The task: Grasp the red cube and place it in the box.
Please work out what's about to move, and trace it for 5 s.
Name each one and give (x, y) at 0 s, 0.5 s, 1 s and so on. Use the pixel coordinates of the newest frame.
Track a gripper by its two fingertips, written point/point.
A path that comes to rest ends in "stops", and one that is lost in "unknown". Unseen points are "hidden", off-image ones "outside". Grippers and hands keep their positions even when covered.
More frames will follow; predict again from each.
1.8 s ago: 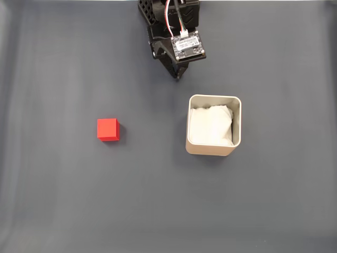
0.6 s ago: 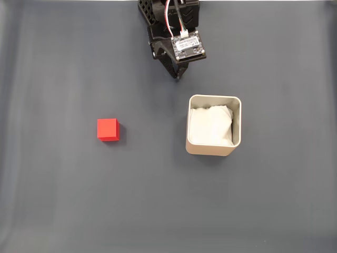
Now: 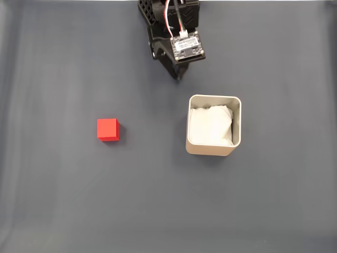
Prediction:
black robot gripper: (177, 80)/(180, 80) (175, 100)/(180, 100) (148, 100)/(153, 101) (119, 99)/(124, 100) (90, 96)/(96, 99) (84, 101)/(113, 106) (83, 105)/(133, 112) (87, 114)/(137, 119) (90, 122)/(141, 126) (92, 125)/(142, 129) (93, 125)/(143, 130)

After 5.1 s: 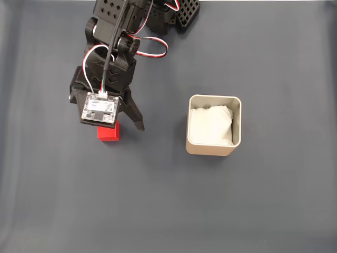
red cube: (108, 130) (108, 130) (105, 130) (93, 130) stops
black robot gripper: (93, 125)/(143, 130) (93, 125)/(143, 133) (91, 125)/(117, 133) (94, 121)/(104, 126) (94, 119)/(104, 125) (85, 124)/(103, 135) (75, 128)/(102, 144) (72, 127)/(106, 145) (73, 122)/(113, 140) (73, 116)/(120, 135) (75, 117)/(124, 134)

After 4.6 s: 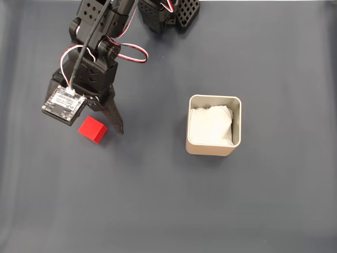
red cube: (93, 130) (93, 130) (93, 130) (93, 130) (92, 129) (95, 125) (105, 118) (125, 106) (147, 99) (177, 94) (201, 93)
black robot gripper: (73, 115)/(122, 134) (75, 117)/(124, 135) (78, 119)/(126, 135) (77, 122)/(126, 139) (77, 124)/(114, 140) (84, 124)/(107, 133) (94, 118)/(118, 125) (112, 110)/(138, 113) (133, 104)/(161, 102) (165, 98)/(191, 92) (187, 100)/(214, 89)

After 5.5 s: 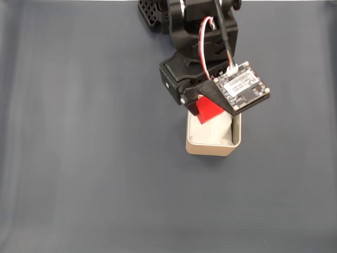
red cube: (209, 109) (212, 111) (209, 115) (206, 119) (204, 121) stops
black robot gripper: (195, 115)/(222, 103) (199, 118)/(225, 105) (198, 119)/(234, 103) (197, 121)/(243, 102) (197, 123)/(249, 101) (196, 122)/(239, 107) (178, 127)/(193, 122) (168, 117)/(175, 115) (160, 103)/(166, 102) (156, 90)/(160, 90) (162, 81)/(165, 81)

